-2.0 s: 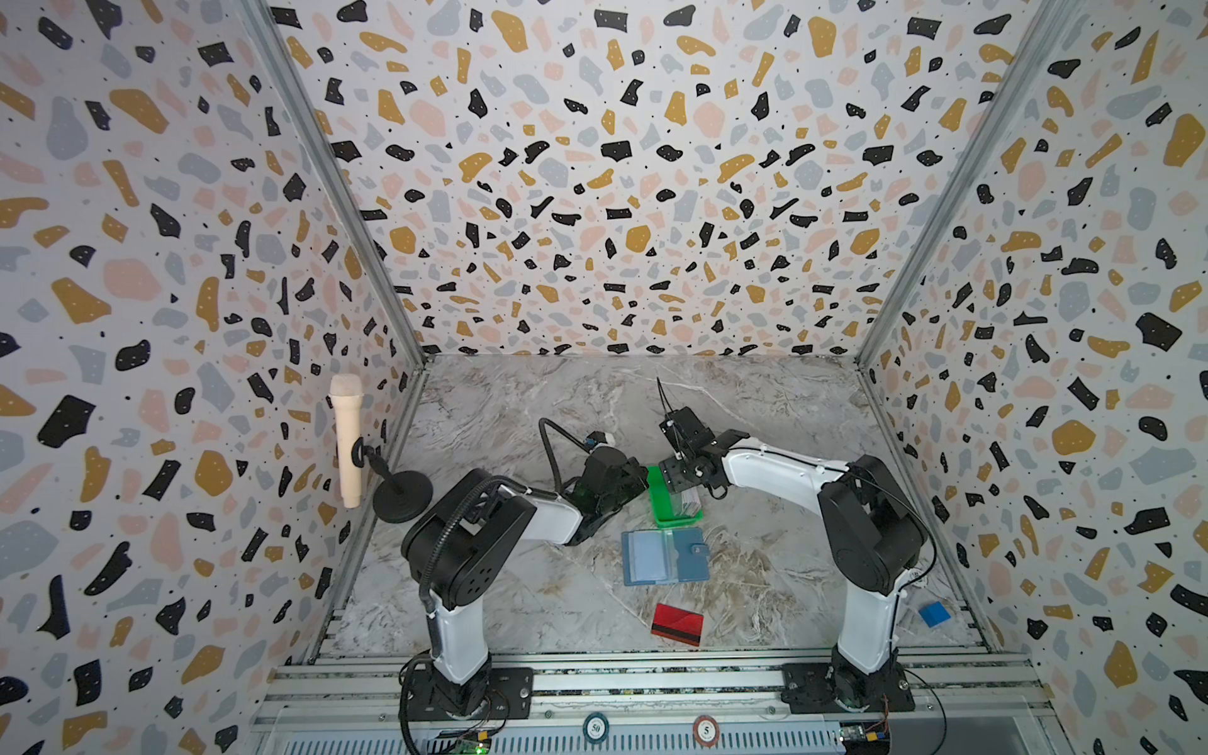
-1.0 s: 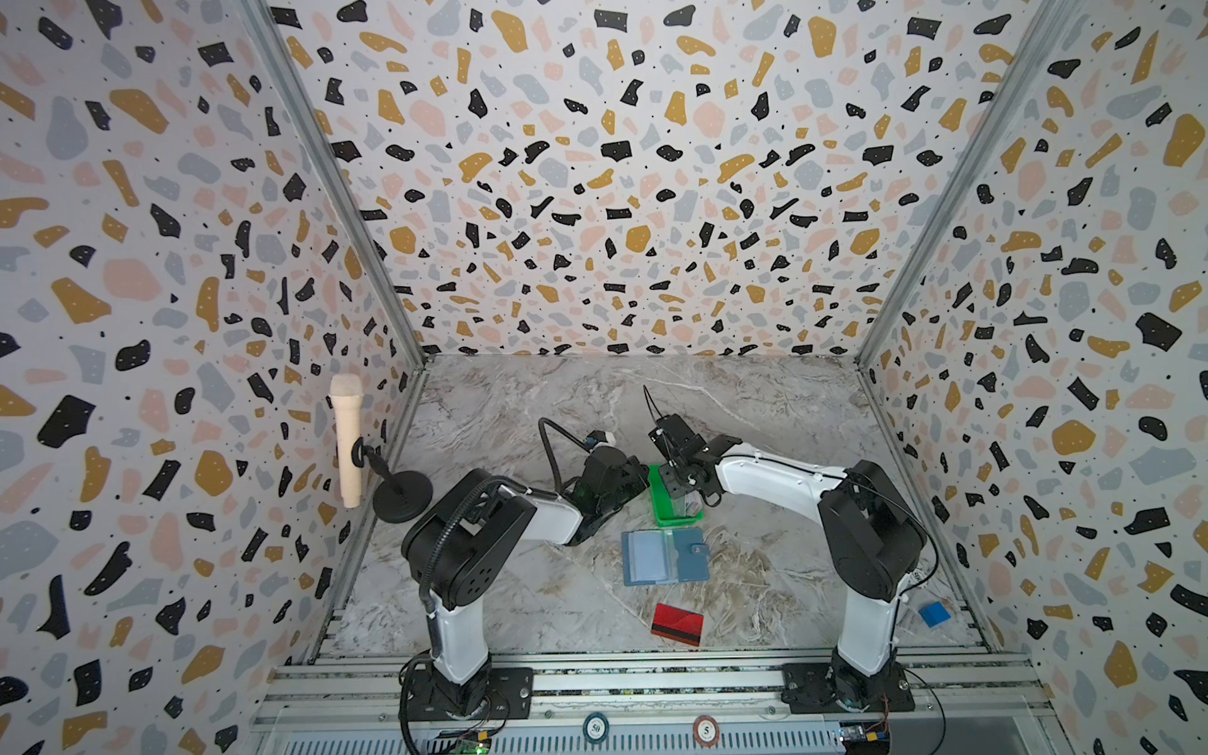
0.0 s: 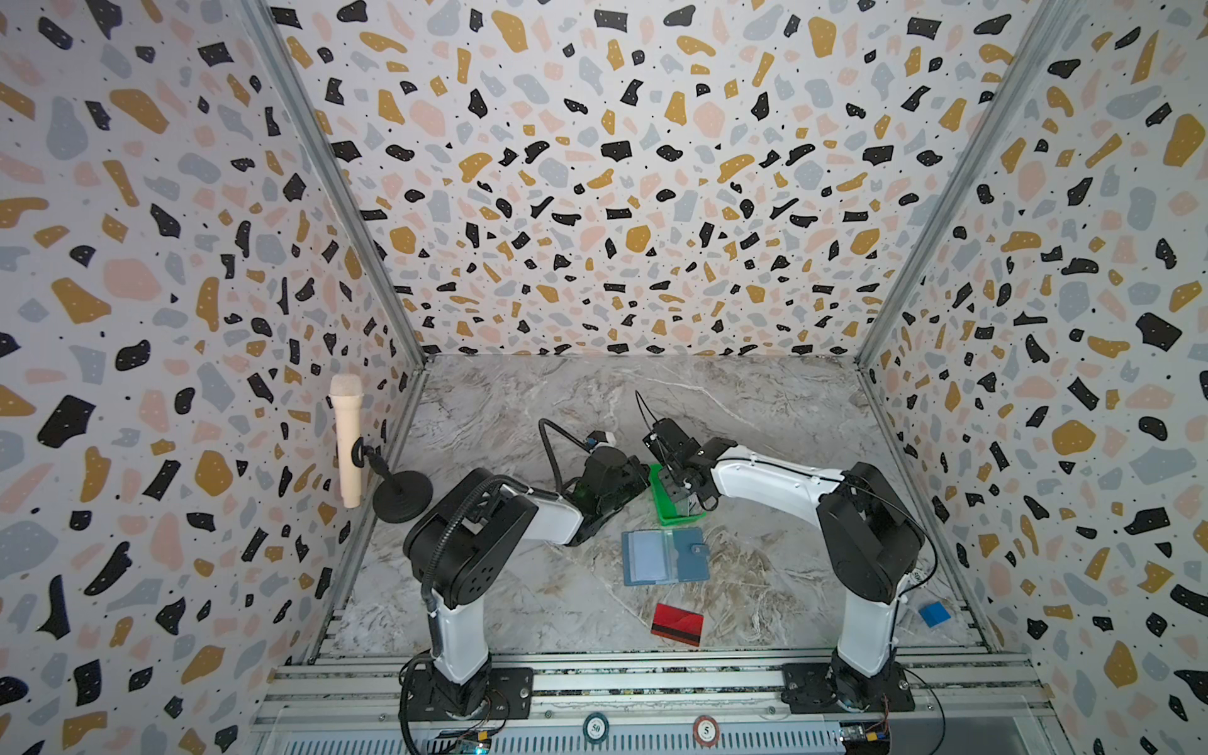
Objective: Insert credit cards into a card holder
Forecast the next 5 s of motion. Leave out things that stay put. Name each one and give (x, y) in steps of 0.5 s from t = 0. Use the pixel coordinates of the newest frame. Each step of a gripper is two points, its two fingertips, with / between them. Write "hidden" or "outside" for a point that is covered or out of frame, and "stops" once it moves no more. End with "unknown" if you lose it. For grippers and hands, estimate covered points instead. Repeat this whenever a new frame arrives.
white credit card: (683, 493) (687, 491) (690, 489) (696, 487) (695, 490) (681, 507) (666, 518) (656, 517) (653, 515) (657, 517) (664, 528)
robot's left gripper: (648, 468)/(648, 468) (648, 468)/(648, 468) (653, 467)/(654, 466) (658, 460)/(665, 457) (647, 443)/(656, 440) (651, 498)/(658, 502) (664, 512)/(665, 512) (647, 510)/(647, 510) (651, 512)/(651, 513) (652, 514)/(652, 514) (648, 525)/(655, 525)
robot's right gripper: (675, 480)/(695, 470) (677, 478)/(687, 473) (678, 469)/(679, 469) (686, 435)/(687, 434) (688, 464)/(689, 463) (671, 481)/(671, 481) (662, 495)/(663, 492) (674, 526)/(683, 509) (666, 522)/(671, 509) (667, 517)/(669, 510) (675, 525)/(676, 525)

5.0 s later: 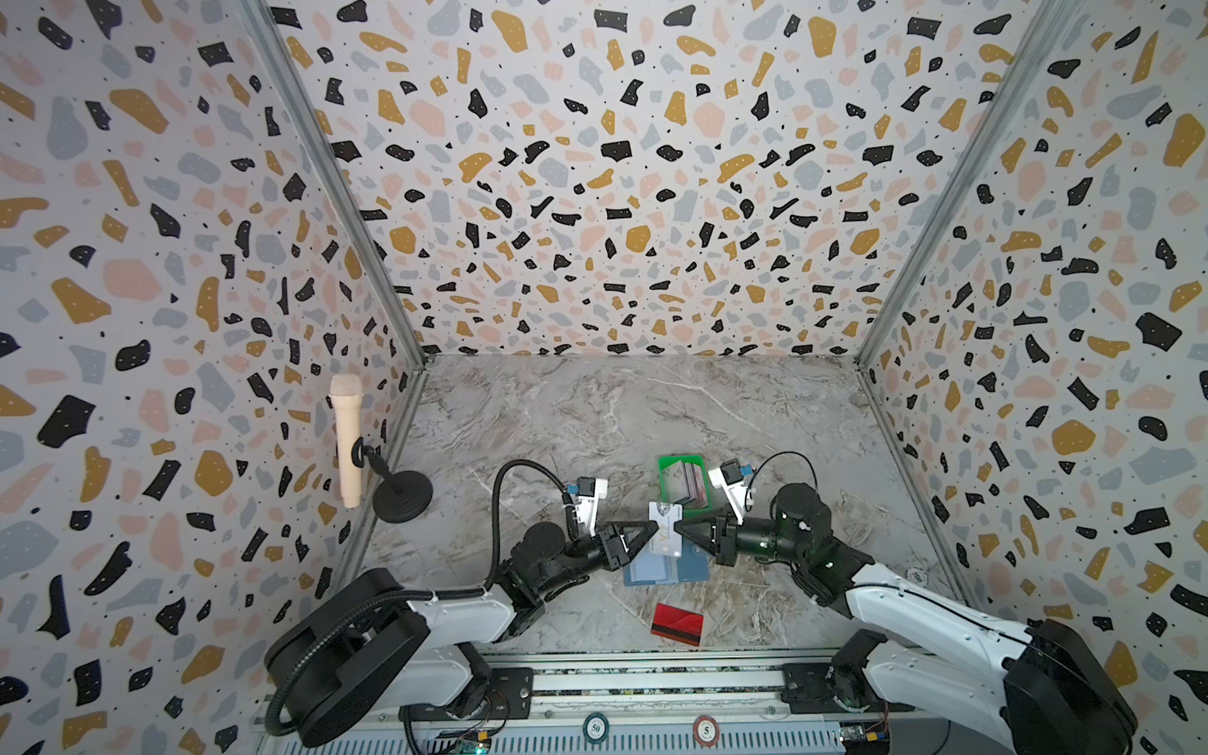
white credit card: (664, 528) (673, 535) (681, 542) (678, 540) (674, 543) (672, 551) (669, 555) (668, 555) (667, 555) (662, 555) (656, 557)
robot's left gripper: (648, 525)/(655, 525) (627, 550)/(628, 550) stops
robot's right gripper: (675, 525)/(676, 525) (686, 545)/(686, 545) (690, 538)/(690, 538) (685, 537)/(685, 537) (682, 540)/(682, 540) (680, 549)/(680, 550) (675, 551)/(676, 551) (677, 551)/(678, 551) (677, 554)/(678, 554) (666, 554)/(667, 554) (654, 555)/(658, 555)

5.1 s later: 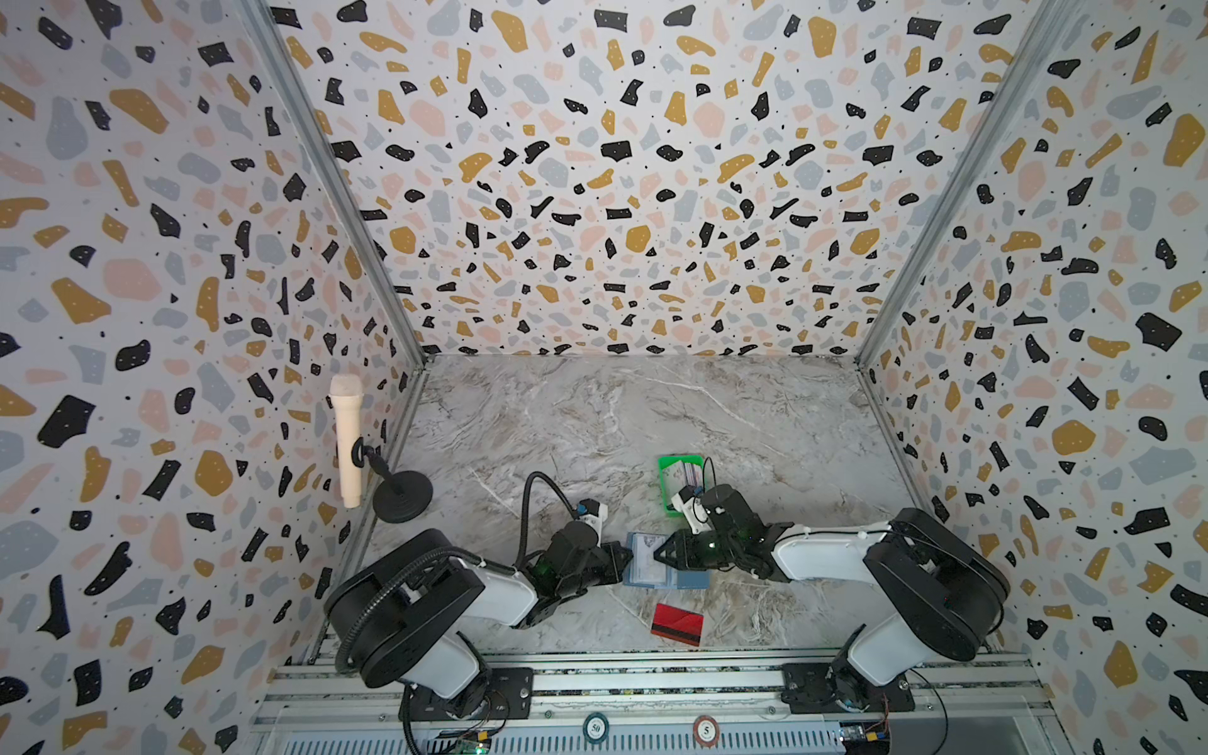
robot's left gripper: (631, 556)/(632, 556) (635, 559)/(636, 559) (636, 561)/(636, 561) (637, 562)/(637, 562) (637, 563)/(638, 563) (647, 568)/(648, 567) (653, 565)/(654, 565) (647, 544)/(648, 544) (658, 563)/(660, 562) stops
robot's right gripper: (654, 557)/(662, 557) (671, 558)/(678, 557) (666, 561)/(667, 561) (668, 549)/(694, 541) (697, 558)/(717, 551) (701, 546)/(703, 545) (649, 571)/(651, 571) (641, 582)/(643, 581) (636, 590)/(651, 578) (683, 558)/(705, 553) (681, 576)/(695, 573)

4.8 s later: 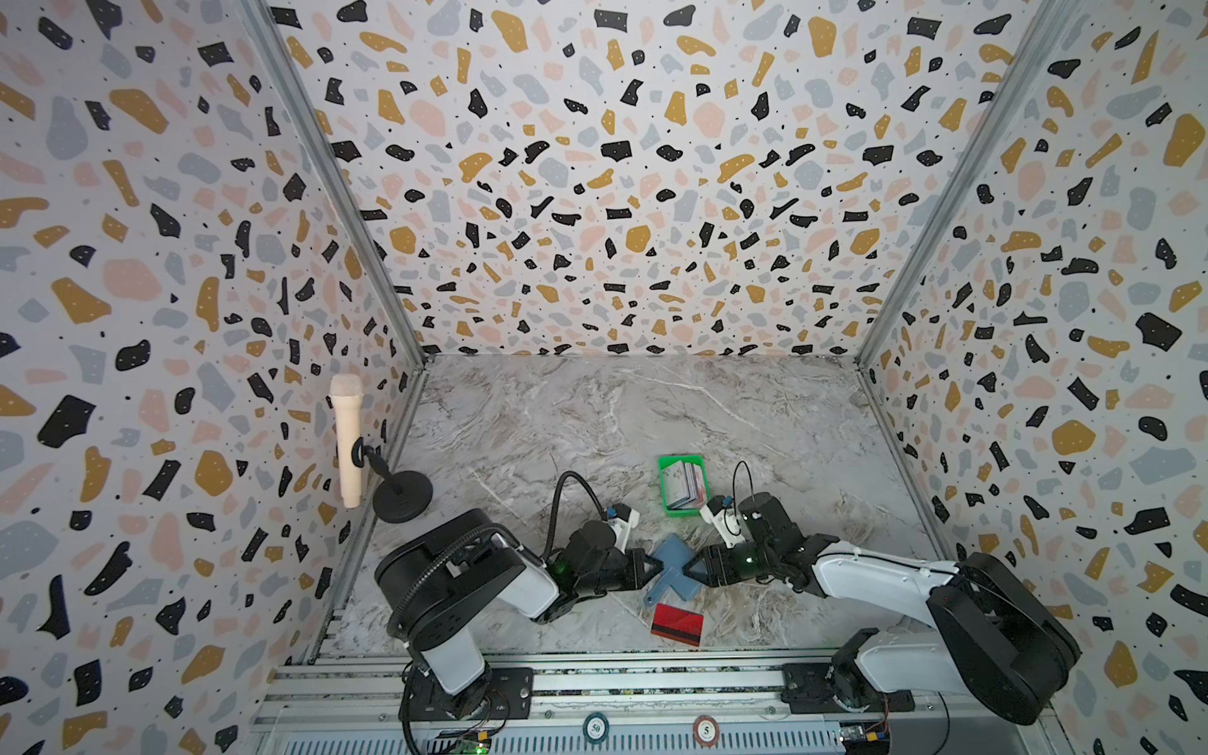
blue card holder: (674, 568) (675, 546) (667, 538) (646, 551) (649, 561) stops
robot's left gripper: (661, 568)/(661, 568) (648, 568)/(648, 568) (596, 527)/(597, 527) (594, 551)/(594, 551) (640, 551)/(640, 551) stops
robot's right gripper: (684, 571)/(702, 568) (688, 562)/(691, 561) (688, 554)/(693, 551) (632, 581)/(652, 564) (642, 547)/(662, 535) (665, 538)/(678, 532) (666, 539)/(673, 536) (667, 536)/(668, 535) (656, 546)/(656, 546) stops

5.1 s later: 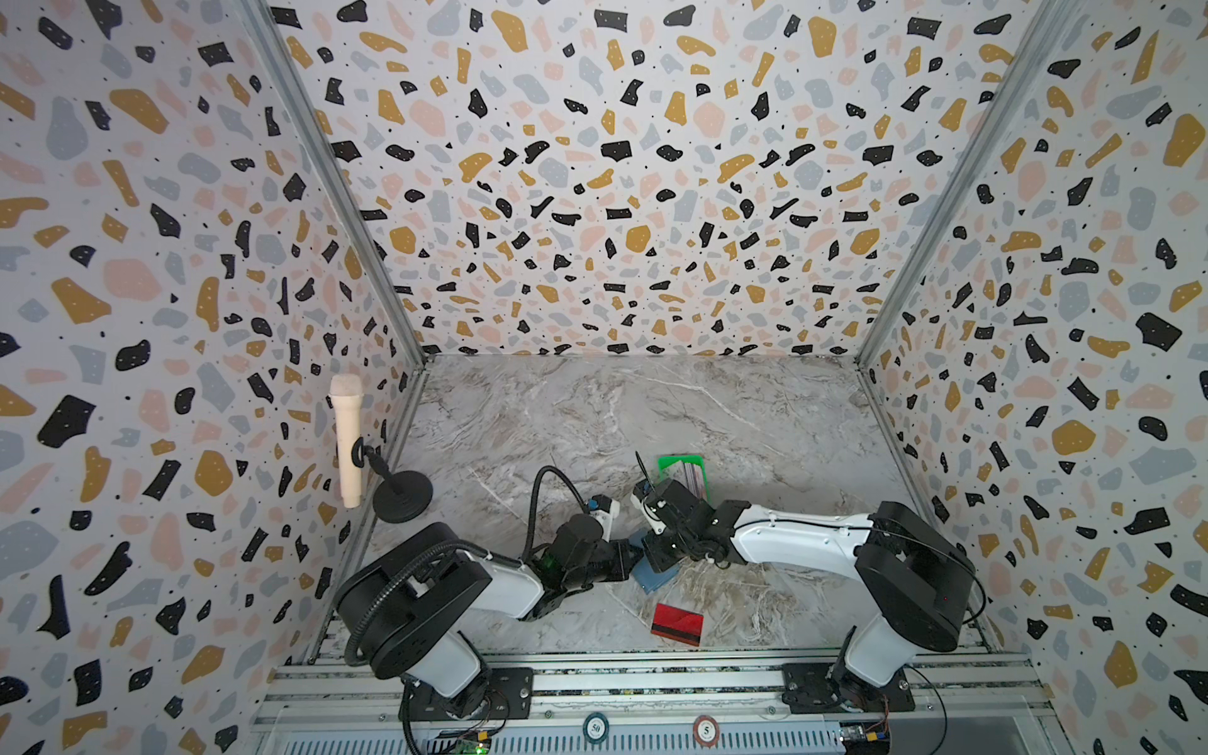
robot's left gripper: (641, 554)/(641, 554) (641, 554)/(642, 554) (641, 554)/(642, 554) (636, 551)/(637, 551) (636, 555)/(636, 555) (638, 555)/(639, 555) (639, 555)/(639, 555) (639, 554)/(639, 554) (630, 533)/(639, 532) (587, 481)/(627, 481) (537, 462)/(587, 456)
robot's right gripper: (647, 549)/(647, 549) (647, 551)/(648, 551) (650, 554)/(650, 554) (650, 554)/(651, 553) (650, 554)/(650, 554) (647, 555)/(647, 554) (651, 560)/(651, 560) (656, 560)/(656, 560) (638, 559)/(654, 547) (650, 529)/(689, 503) (692, 522)/(734, 503)

